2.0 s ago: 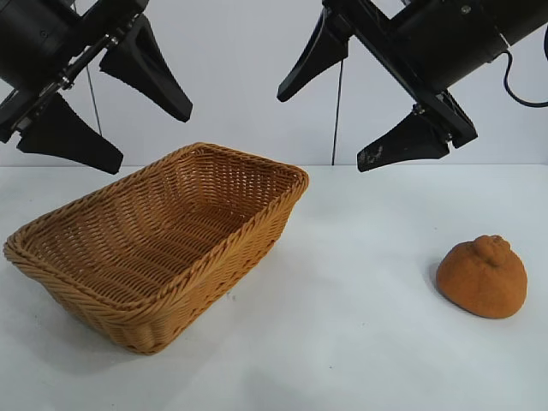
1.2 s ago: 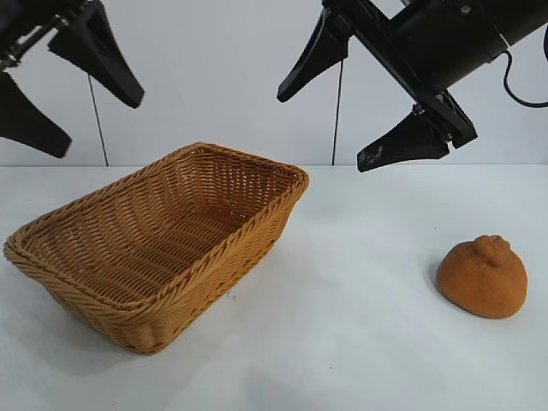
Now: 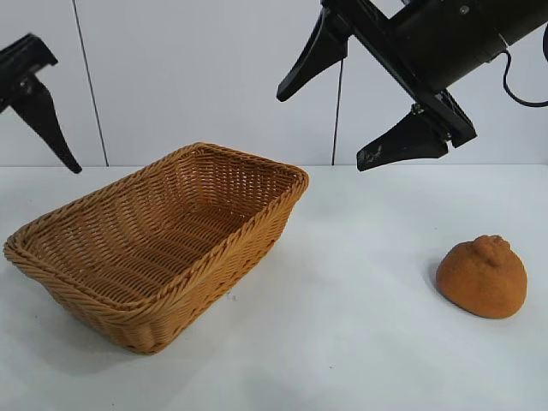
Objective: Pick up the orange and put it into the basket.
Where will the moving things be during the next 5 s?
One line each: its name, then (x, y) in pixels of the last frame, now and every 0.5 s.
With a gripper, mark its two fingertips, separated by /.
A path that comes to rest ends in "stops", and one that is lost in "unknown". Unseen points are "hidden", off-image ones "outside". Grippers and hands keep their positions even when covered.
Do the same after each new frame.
brown wicker basket: (158, 243) (158, 243) (158, 243) (187, 245) (164, 170) (168, 180) (189, 232) (197, 245) stops
robot's left gripper: outside/(57, 185) (14, 283)/(70, 233) (41, 359)/(92, 314) (81, 310)/(88, 304) (48, 199)/(55, 195) (42, 181)/(49, 178) (87, 230)/(93, 228) (85, 251)/(117, 243) (61, 204)/(110, 194) outside/(17, 171) outside

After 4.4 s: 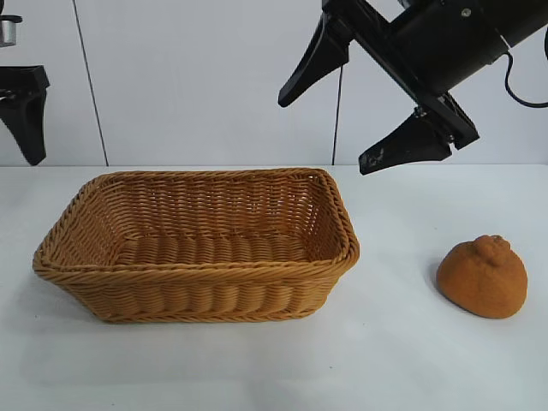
orange with knobby top: (482, 278) (482, 278) (482, 278) (482, 278) (482, 278) (482, 278) (482, 278) (482, 278) (482, 236) (483, 183) (400, 135)
robot's left gripper: outside/(21, 171) outside outside stops
robot's right gripper: (298, 127)/(347, 167) (298, 128)/(347, 167) (299, 128)/(348, 167) (299, 128)/(348, 168) (316, 114)/(369, 147) (423, 138)/(486, 152) (467, 151)/(531, 166) (456, 269)/(516, 279) (477, 306)/(510, 309) (482, 229)/(490, 229) (425, 137)/(433, 138)

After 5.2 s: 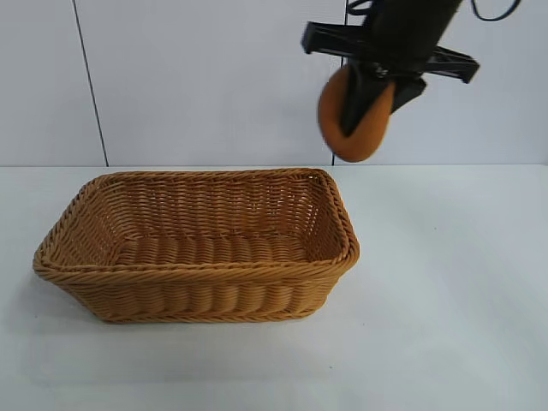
orange with knobby top: (355, 112) (245, 154) (222, 222) (225, 249) stops
robot's right gripper: (348, 141)/(356, 142) (229, 164)/(237, 164) (218, 244)/(227, 244) (212, 233)/(261, 229) (245, 127)/(293, 125) (401, 106)/(447, 106) (472, 115)/(520, 116) outside outside stops

